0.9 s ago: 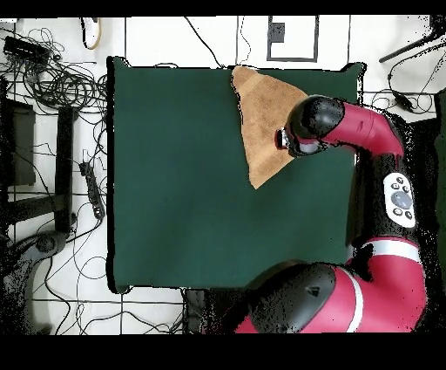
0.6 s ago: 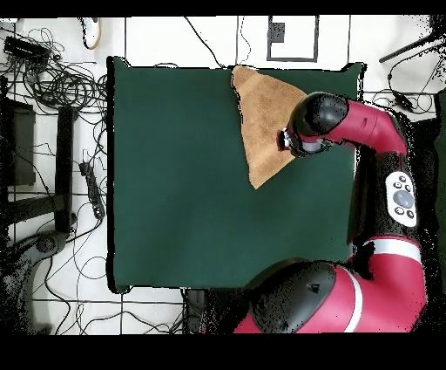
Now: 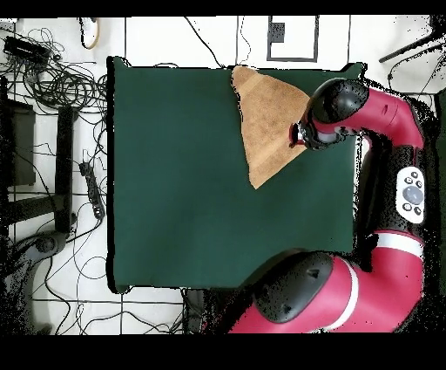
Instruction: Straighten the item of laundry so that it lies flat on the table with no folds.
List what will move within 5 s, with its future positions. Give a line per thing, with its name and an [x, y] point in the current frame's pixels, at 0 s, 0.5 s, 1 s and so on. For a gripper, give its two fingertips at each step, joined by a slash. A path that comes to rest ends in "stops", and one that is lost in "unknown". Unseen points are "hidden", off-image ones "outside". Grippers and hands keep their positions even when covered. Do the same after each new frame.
tan towel: [274, 122] [274, 122] [274, 122] [274, 122] [274, 122] [274, 122] [274, 122] [274, 122] [277, 125] [285, 135] [289, 147]
gripper: [296, 148]/[309, 149] [293, 140]/[306, 141] [282, 139]/[294, 140] [282, 138]/[295, 139] [282, 138]/[295, 139] [282, 139]/[295, 139] [282, 139]/[295, 139] [283, 141]/[296, 141] [288, 145]/[301, 145] [295, 156]/[308, 157] [294, 174]/[306, 175]

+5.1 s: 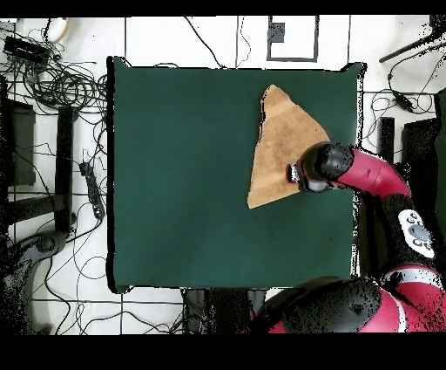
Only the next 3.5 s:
tan towel: [290, 151] [286, 158] stops
gripper: [292, 179]/[304, 179] [282, 190]/[294, 190] [276, 196]/[288, 196] [276, 213]/[289, 212] [286, 217]/[299, 218] [294, 181]/[308, 183] [274, 150]/[287, 152] [259, 138]/[272, 140]

